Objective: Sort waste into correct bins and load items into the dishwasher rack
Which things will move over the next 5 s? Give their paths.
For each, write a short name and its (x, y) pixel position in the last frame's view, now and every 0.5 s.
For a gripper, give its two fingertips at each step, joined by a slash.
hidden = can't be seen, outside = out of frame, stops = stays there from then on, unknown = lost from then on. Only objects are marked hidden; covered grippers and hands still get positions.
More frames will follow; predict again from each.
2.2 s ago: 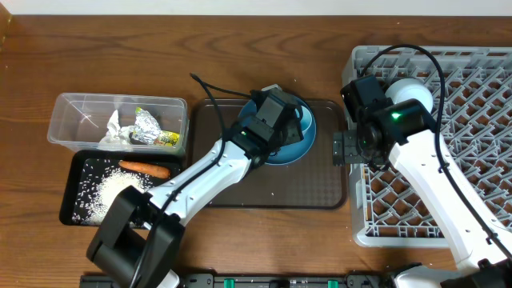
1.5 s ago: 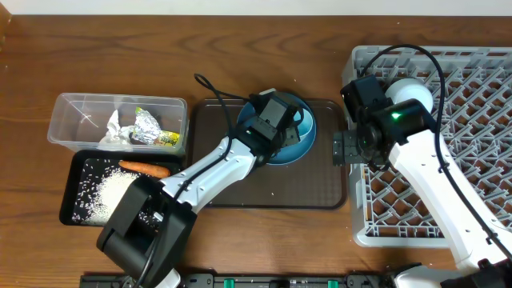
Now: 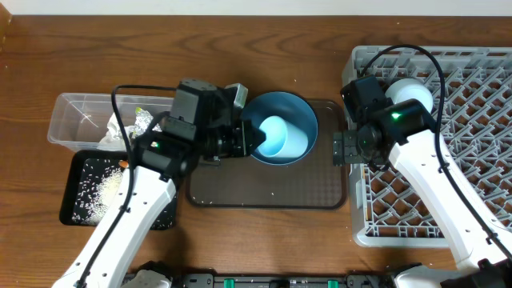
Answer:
light blue cup: (282, 138) (276, 148) (260, 149) (251, 142) (253, 140) (255, 138) (258, 138) (256, 139) (255, 130) (282, 116) (366, 121)
robot's left gripper: (264, 137)/(265, 137) (261, 142)/(262, 142) (245, 140)/(246, 140) (234, 134)/(235, 135) (241, 132)/(241, 132) (242, 133)/(242, 133) (244, 134)/(244, 134) (244, 135)/(244, 135) (244, 140)/(244, 139) (238, 140)/(244, 140) (227, 140)/(244, 142)
robot's right gripper: (341, 154)/(386, 154) (341, 154)/(386, 154) (326, 157)/(368, 155) (280, 174)/(299, 154) (271, 167)/(280, 139) (270, 164)/(280, 134) (262, 163)/(266, 135) (261, 158)/(265, 138) (264, 143)/(268, 124) (278, 127)/(285, 113) (377, 137)/(399, 139)

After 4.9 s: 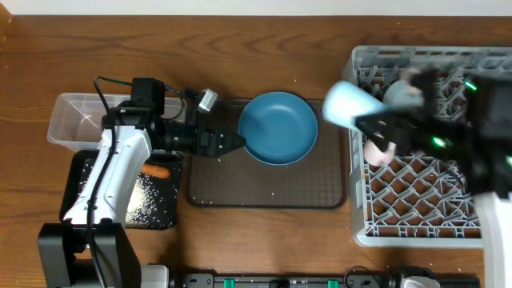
light blue cup: (353, 108) (418, 171) (415, 200) (401, 187) (388, 183) (390, 186) (392, 188) (390, 190) (390, 190) (388, 193) (385, 196)
robot's left gripper: (229, 140)/(244, 142) (225, 135)/(244, 140) (220, 132)/(241, 138) stops
robot's right gripper: (354, 124)/(372, 121) (410, 177)/(437, 189) (406, 199)/(432, 212) (393, 188)/(419, 197) (381, 184)/(407, 190) (377, 188)/(403, 192) (385, 188)/(412, 193) (383, 191)/(410, 196) stops

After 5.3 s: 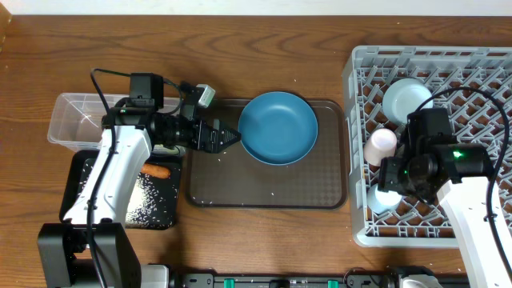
dark blue plate: (278, 128) (278, 128) (278, 128) (278, 128) (278, 128) (278, 128) (278, 128) (277, 126) (275, 123) (276, 119) (327, 99)
robot's left gripper: (216, 130)/(240, 136) (214, 129)/(238, 136) (210, 115)/(236, 122) (210, 110)/(236, 117) (210, 108)/(236, 116) (206, 97)/(233, 107) (181, 92)/(209, 92) stops
robot's right gripper: (380, 179)/(408, 185) (364, 145)/(387, 147) (288, 135)/(311, 128) (248, 145)/(269, 133) (250, 150)/(271, 138) (249, 150)/(271, 137) (244, 145)/(265, 133) (241, 145)/(260, 134) (249, 139)/(250, 139) (240, 130)/(240, 130) (284, 109)/(285, 109)

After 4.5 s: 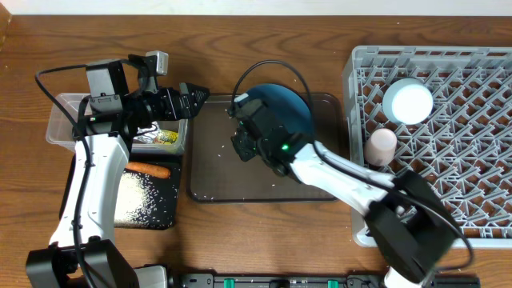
dark blue plate: (274, 121) (321, 99) (410, 104) (476, 127) (494, 135) (510, 141) (509, 130) (487, 99) (470, 100) (461, 105) (461, 108)
robot's right gripper: (240, 131)/(240, 131) (278, 109)/(279, 109) (365, 114)/(365, 114) (427, 125)/(427, 125) (449, 125)/(449, 125) (477, 113)/(477, 113) (509, 89)/(509, 89) (482, 87)/(482, 87) (462, 94)/(462, 94) (454, 104)/(454, 104) (478, 111)/(478, 111)

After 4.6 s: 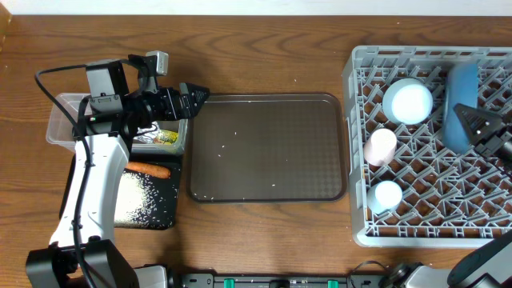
dark blue plate: (460, 107) (461, 108) (463, 109) (463, 109) (465, 111) (476, 117) (486, 123) (492, 136) (498, 150) (498, 158) (496, 169)
robot's right gripper: (457, 106)/(457, 106) (482, 109)/(482, 109) (477, 104)/(477, 104) (462, 102)/(462, 102) (459, 105)/(459, 105) (475, 116)/(475, 116) (493, 118)/(493, 118) outside outside/(493, 162) outside/(470, 169) (499, 150)/(456, 173)

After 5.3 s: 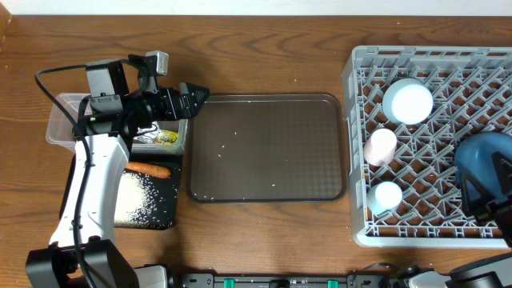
robot's right gripper: (492, 152)/(464, 170) (478, 141)/(477, 152) (373, 111)/(408, 117) (315, 124)/(357, 115) (311, 126)/(354, 116) (312, 126)/(354, 115) (347, 129)/(400, 117) (416, 177)/(480, 163) (429, 226)/(494, 223) (428, 272)/(490, 273) (424, 240)/(484, 243)

